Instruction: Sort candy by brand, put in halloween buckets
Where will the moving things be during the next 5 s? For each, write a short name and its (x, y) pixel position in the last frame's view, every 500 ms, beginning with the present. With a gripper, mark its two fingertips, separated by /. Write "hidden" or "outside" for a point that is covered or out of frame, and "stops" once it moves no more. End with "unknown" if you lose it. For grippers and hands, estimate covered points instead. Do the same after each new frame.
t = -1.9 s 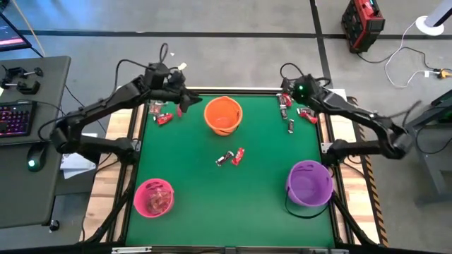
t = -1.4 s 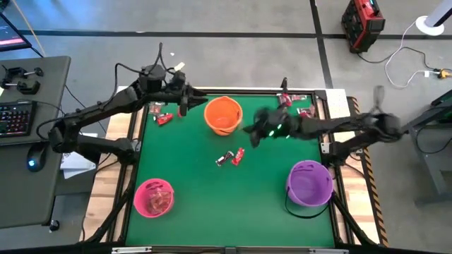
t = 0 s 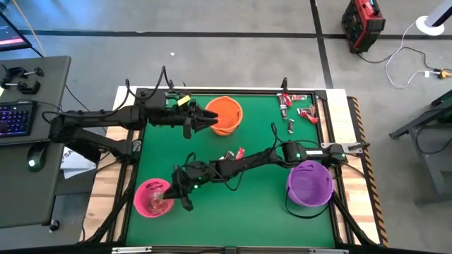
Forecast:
red candy in clear wrapper: hidden hidden hidden hidden hidden (157, 108) hidden hidden hidden hidden (156, 199)
robot's left gripper: (218, 116)/(218, 121) (218, 115)/(218, 120) (193, 101)/(192, 107) (181, 103)/(187, 106) (160, 108)/(167, 110) (155, 110)/(163, 110) (157, 110)/(161, 111) (159, 110)/(159, 110) (166, 113)/(166, 113) (159, 166)/(159, 166) (151, 196)/(152, 197)
robot's right gripper: (163, 198)/(162, 196) (163, 199)/(161, 190) (208, 170)/(206, 161) (247, 161)/(248, 155) (250, 140)/(252, 134) (253, 128)/(255, 123) (253, 121)/(256, 116) stops

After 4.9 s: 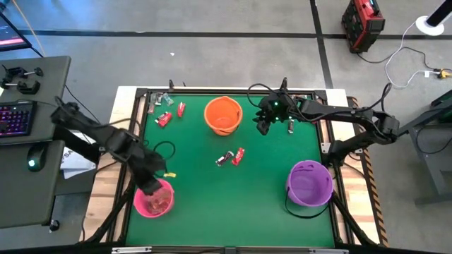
red candy in clear wrapper: hidden hidden (311, 111) (311, 111) (311, 111) (311, 111) (310, 108) hidden hidden hidden (168, 198)
robot's left gripper: (151, 195)/(151, 195) (156, 190)/(159, 195) (185, 145)/(189, 150) (191, 128)/(194, 133) (190, 126)/(194, 132) (191, 124)/(195, 129) (191, 121)/(195, 127) (190, 108)/(194, 113) (196, 102)/(198, 108) (199, 105)/(202, 111) (213, 133)/(214, 140)
robot's right gripper: (252, 120)/(255, 115) (253, 113)/(256, 109) (288, 103)/(294, 103) (304, 101)/(310, 102) (306, 108)/(312, 110) (309, 108)/(314, 110) (310, 109)/(310, 109) (298, 92)/(298, 92) (234, 105)/(234, 105) (219, 160)/(219, 160) (186, 198)/(186, 198)

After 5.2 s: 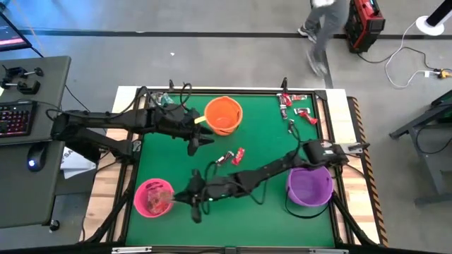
red candy in clear wrapper: (168, 198) (157, 193) (160, 197) stops
robot's left gripper: (213, 133)/(214, 140) (213, 130)/(214, 137) (208, 127)/(209, 135) (185, 115)/(188, 122) (175, 109)/(181, 112) (165, 101)/(172, 102) (155, 106)/(163, 106) (151, 107)/(158, 108) (149, 109)/(154, 111) (154, 114)/(154, 114) (165, 107)/(165, 107)
robot's right gripper: (173, 199)/(173, 199) (160, 193)/(160, 193) (160, 199)/(161, 189) (201, 174)/(203, 164) (250, 141)/(253, 132) (265, 143)/(269, 136) (257, 135)/(261, 130) (255, 130)/(259, 125) stops

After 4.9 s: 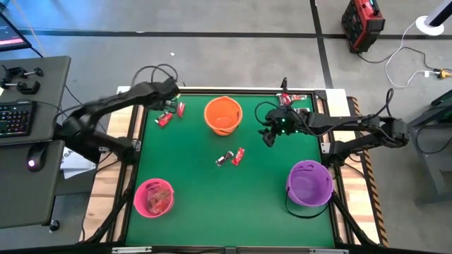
robot's left gripper: (158, 104)/(158, 104) (171, 164)/(171, 164) (150, 201)/(151, 201) (153, 192)/(157, 196) (184, 140)/(188, 143) (170, 98)/(178, 98) (165, 106)/(173, 105) (184, 99)/(191, 100) (179, 91)/(186, 93) (176, 97)/(183, 99) (176, 96)/(183, 100)
robot's right gripper: (258, 131)/(262, 125) (258, 128)/(261, 122) (258, 128)/(261, 122) (256, 127)/(260, 120) (252, 123)/(257, 117) (248, 116)/(253, 111) (250, 116)/(255, 110) (278, 96)/(286, 95) (294, 97)/(301, 102) stops

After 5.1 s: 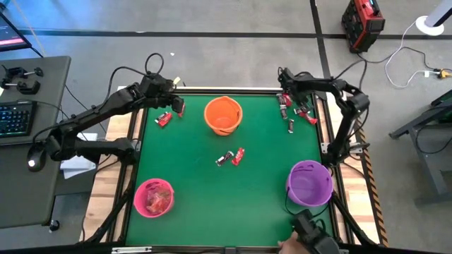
red candy in clear wrapper: hidden hidden hidden (229, 122) (189, 169) (160, 191) (157, 198) stops
robot's left gripper: (176, 97)/(183, 99) (176, 96)/(183, 98) (178, 93)/(185, 96) (186, 98)/(190, 103) (197, 121)/(198, 126) (197, 120)/(200, 125) (197, 120)/(201, 125) (192, 119)/(196, 123) (175, 116)/(182, 118) (165, 105)/(173, 104) (166, 105)/(173, 102)
robot's right gripper: (297, 98)/(300, 102) (300, 100)/(301, 101) (290, 81)/(290, 81) (225, 124)/(225, 124) (191, 169)/(191, 169) (162, 190)/(162, 190) (160, 199)/(160, 192) (200, 186)/(197, 177) (235, 169)/(234, 160) (248, 147)/(253, 140) (260, 134)/(264, 126)

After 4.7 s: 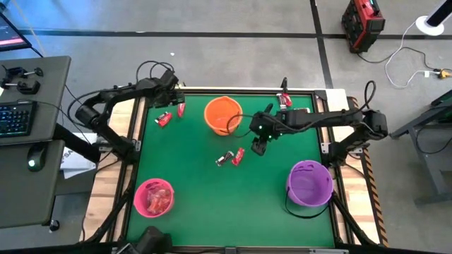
robot's left gripper: (166, 105)/(173, 103) (165, 104)/(172, 101) (167, 104)/(170, 104) (179, 112)/(179, 112) (185, 124)/(185, 124) (155, 196)/(155, 196) (147, 202)/(150, 203) (179, 161)/(185, 163) (186, 116)/(192, 118) (154, 98)/(163, 97) (149, 97)/(158, 96)
robot's right gripper: (252, 142)/(256, 134) (262, 131)/(266, 123) (262, 130)/(265, 123) (261, 130)/(265, 123) (256, 128)/(259, 120) (256, 127)/(258, 119) (254, 126)/(256, 118) (254, 126)/(256, 118) (265, 105)/(272, 101) (263, 106)/(269, 102) (262, 107)/(268, 103)

